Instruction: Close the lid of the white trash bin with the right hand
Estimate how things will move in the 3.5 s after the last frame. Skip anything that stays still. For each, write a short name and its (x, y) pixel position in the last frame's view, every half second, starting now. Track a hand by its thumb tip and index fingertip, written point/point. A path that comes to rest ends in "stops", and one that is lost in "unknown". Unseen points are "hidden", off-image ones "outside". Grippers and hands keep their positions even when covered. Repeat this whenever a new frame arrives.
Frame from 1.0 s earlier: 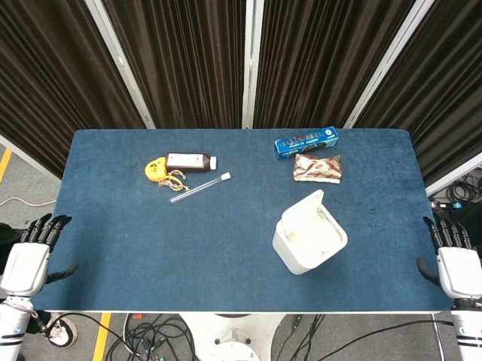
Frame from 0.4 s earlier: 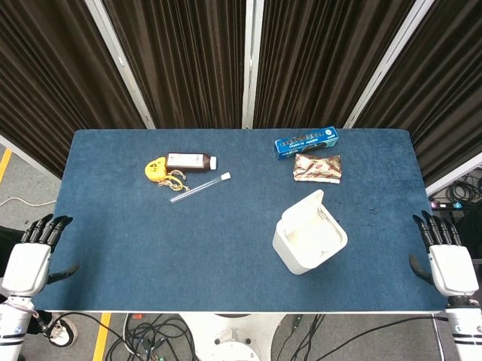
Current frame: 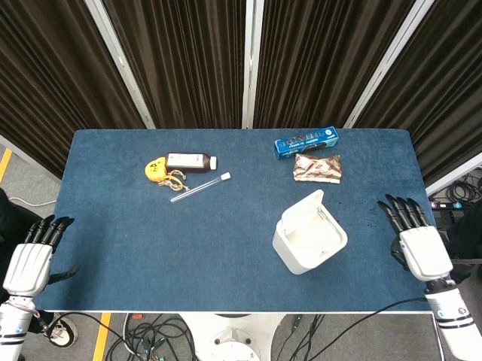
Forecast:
right hand: (394, 242)/(378, 202) (334, 222)/(305, 188) (312, 225)/(282, 193) (318, 234)/(288, 203) (330, 253)/(299, 221) (339, 265)/(308, 232) (348, 259)/(321, 224) (363, 250)/(340, 211)

